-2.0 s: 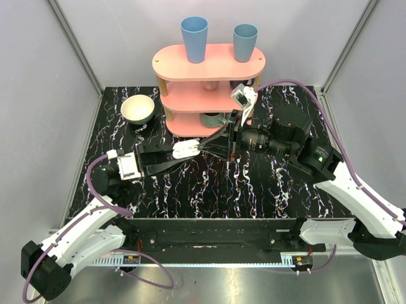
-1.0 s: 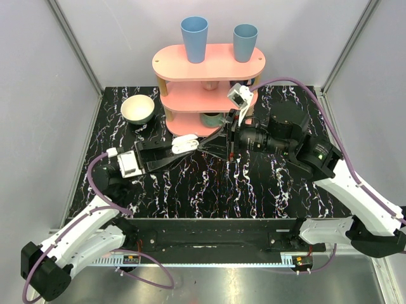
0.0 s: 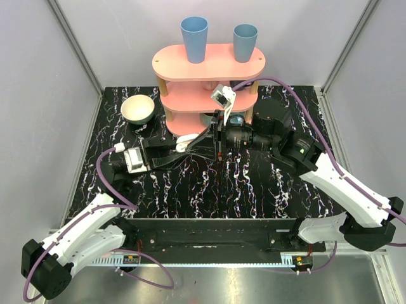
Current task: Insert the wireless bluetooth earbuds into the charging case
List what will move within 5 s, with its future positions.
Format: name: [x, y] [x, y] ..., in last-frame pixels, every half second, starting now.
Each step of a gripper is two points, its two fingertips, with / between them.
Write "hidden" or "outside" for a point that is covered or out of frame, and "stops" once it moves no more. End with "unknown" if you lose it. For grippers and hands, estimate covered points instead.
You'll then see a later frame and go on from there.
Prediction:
white charging case: [188, 143] [188, 143] [189, 141] [191, 144] [194, 148] [196, 146] [203, 146] [209, 148] [213, 156] [211, 161] [205, 161]
robot's left gripper: [191, 141]/[194, 148] [192, 141]/[194, 149] [192, 138]/[194, 146] [194, 144]/[196, 152] [198, 145]/[199, 153] [200, 142]/[201, 149] [201, 138]/[203, 143] [213, 147]/[215, 149] [217, 157]/[220, 157] [212, 162]/[215, 161] [207, 163]/[209, 162]
robot's right gripper: [186, 152]/[188, 148] [185, 150]/[187, 146] [193, 149]/[194, 144] [197, 126]/[202, 122] [188, 136]/[191, 133] [189, 135]/[196, 131] [220, 126]/[239, 126] [226, 127]/[246, 129] [231, 130]/[251, 132] [231, 131]/[251, 133] [225, 134]/[246, 136]

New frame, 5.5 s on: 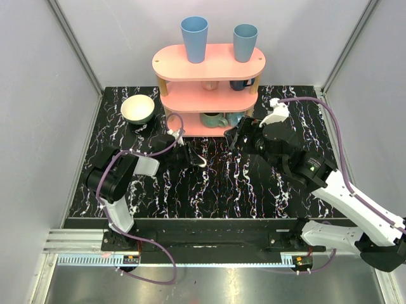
black charging case: hidden hidden hidden [265, 127] [265, 127] [265, 127] [265, 127] [265, 127] [265, 127] [262, 134] [254, 134]
robot's left gripper: [200, 163]/[204, 161] [194, 162]/[199, 160] [184, 151]/[191, 149] [169, 128]/[178, 128] [164, 130]/[176, 131] [163, 131]/[176, 132] [162, 134]/[175, 134] [161, 135]/[175, 136] [161, 135]/[175, 135] [163, 136]/[179, 136] [171, 135]/[186, 135]
robot's right gripper: [225, 132]/[246, 135] [231, 126]/[253, 131] [242, 121]/[263, 129] [268, 116]/[285, 130] [275, 109]/[288, 124] [268, 109]/[281, 122] [261, 116]/[273, 127] [265, 117]/[274, 126] [267, 121]/[273, 126] [262, 135]/[267, 141] [251, 126]/[255, 133]

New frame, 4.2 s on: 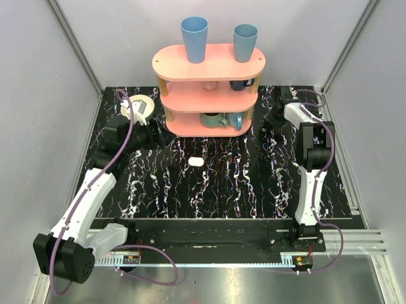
black charging case: [265, 128] [261, 137] [248, 129] [245, 121] [244, 120] [244, 120] [244, 120] [243, 119] [243, 119] [243, 119] [234, 118]
robot's left gripper: [161, 134]/[175, 134] [166, 136]/[181, 136] [182, 135]/[197, 138] [201, 126]/[217, 137] [220, 126]/[236, 139] [229, 119]/[244, 132] [236, 115]/[248, 125] [241, 119]/[250, 126] [242, 117]/[251, 123] [243, 118]/[247, 121] [241, 118]/[245, 121]
robot's right gripper: [266, 122]/[271, 128] [261, 139]/[266, 145] [246, 122]/[250, 129] [249, 113]/[250, 121] [248, 111]/[249, 119] [249, 112]/[249, 120] [248, 112]/[249, 120] [247, 112]/[248, 120] [247, 114]/[247, 121] [247, 114]/[248, 121] [245, 111]/[246, 123]

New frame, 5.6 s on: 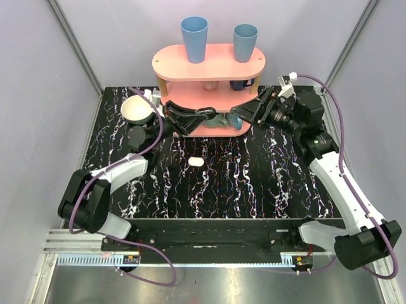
black charging case: [206, 112] [208, 120] [210, 124] [210, 123] [211, 123] [212, 123] [212, 123] [212, 121] stops
robot's left gripper: [206, 112]/[207, 116] [208, 122]/[208, 127] [209, 121]/[208, 126] [210, 121]/[210, 127] [212, 121]/[212, 127] [212, 121]/[213, 127] [211, 116]/[212, 129] [214, 118]/[215, 128] [217, 119]/[218, 127] stops
robot's right gripper: [232, 110]/[239, 116] [226, 110]/[226, 124] [223, 112]/[220, 126] [218, 117]/[216, 130] [217, 120]/[215, 129] [217, 122]/[215, 130] [219, 121]/[216, 129] [219, 120]/[216, 128] [218, 120]/[215, 128] [219, 119]/[215, 127] [219, 118]/[216, 133]

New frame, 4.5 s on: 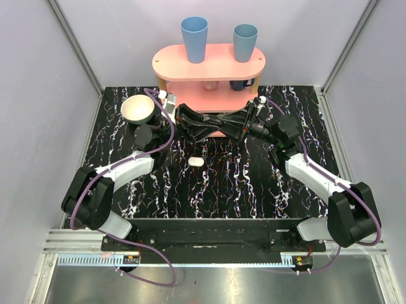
black charging case: [213, 120] [211, 119] [203, 121] [204, 124] [205, 126] [205, 128] [205, 129] [205, 129] [205, 129] [205, 133] [203, 135]
robot's left gripper: [218, 121]/[218, 126] [216, 120]/[217, 125] [208, 122]/[208, 128] [209, 124]/[209, 130] [210, 126]/[210, 132] [212, 129]/[212, 135] [212, 130]/[211, 136] [212, 131]/[211, 137] [212, 132]/[212, 137] [211, 136]/[210, 143] [206, 139]/[206, 146]
robot's right gripper: [218, 119]/[215, 127] [219, 118]/[217, 132] [232, 119]/[242, 117] [217, 133]/[230, 126] [213, 132]/[226, 126] [213, 130]/[226, 124] [212, 130]/[225, 124] [212, 130]/[225, 125] [212, 125]/[226, 121] [212, 121]/[227, 118] [231, 115]/[249, 120]

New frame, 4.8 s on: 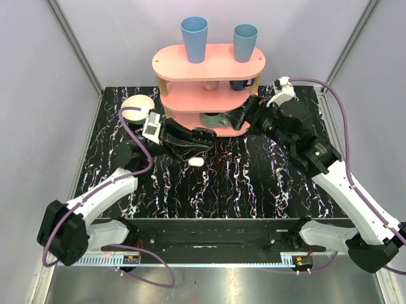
robot's right gripper: [225, 113]/[244, 117] [221, 147]/[234, 150] [214, 176]/[222, 177] [210, 183]/[217, 183] [207, 186]/[213, 186] [209, 189]/[213, 189] [209, 188]/[213, 188] [210, 189]/[212, 188] [212, 189]/[212, 189] [212, 189]/[215, 189] [208, 186]/[213, 186]

